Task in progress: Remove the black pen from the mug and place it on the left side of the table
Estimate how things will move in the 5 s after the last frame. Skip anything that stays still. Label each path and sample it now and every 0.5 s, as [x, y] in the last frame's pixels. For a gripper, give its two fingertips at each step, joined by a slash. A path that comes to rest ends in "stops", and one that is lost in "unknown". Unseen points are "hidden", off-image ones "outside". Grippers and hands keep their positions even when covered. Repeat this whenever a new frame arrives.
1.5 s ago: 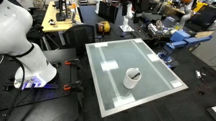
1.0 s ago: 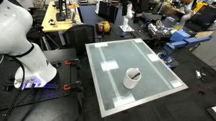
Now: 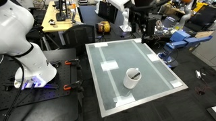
gripper: [145, 42]/[135, 33] [144, 54]/[136, 44] [142, 66]/[135, 54] [141, 67]/[135, 56] [135, 68]/[129, 57] [133, 70]/[128, 59] [134, 70]/[130, 63] [136, 72]/[132, 67] [135, 74]/[132, 70] [134, 76]/[131, 72] [134, 77]/[131, 73]

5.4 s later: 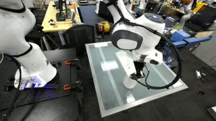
black pen: [134, 78] [134, 78] [134, 78] [134, 78] [135, 75] [137, 70] [136, 61] [135, 52] [134, 45] [131, 45] [129, 46]
gripper: [134, 78]/[132, 74] [137, 78]/[135, 74] [137, 76]/[136, 75] [138, 76]/[137, 75] [139, 73]/[138, 71] [143, 65]/[142, 64] [149, 51]/[148, 50] [145, 38]/[143, 37] [138, 40]/[136, 39] [134, 42]/[133, 41] [133, 41]/[131, 40]

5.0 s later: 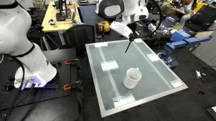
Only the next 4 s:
black pen: [129, 46] [127, 44] [125, 43] [123, 45] [120, 48] [118, 52] stops
gripper: [133, 41]/[131, 40] [131, 38]/[130, 37] [129, 38]/[128, 38] [127, 39]/[127, 39] [124, 45]/[124, 44] [122, 50]/[121, 48] [124, 50]/[121, 46] [129, 43]/[124, 37] [130, 39]/[124, 34]

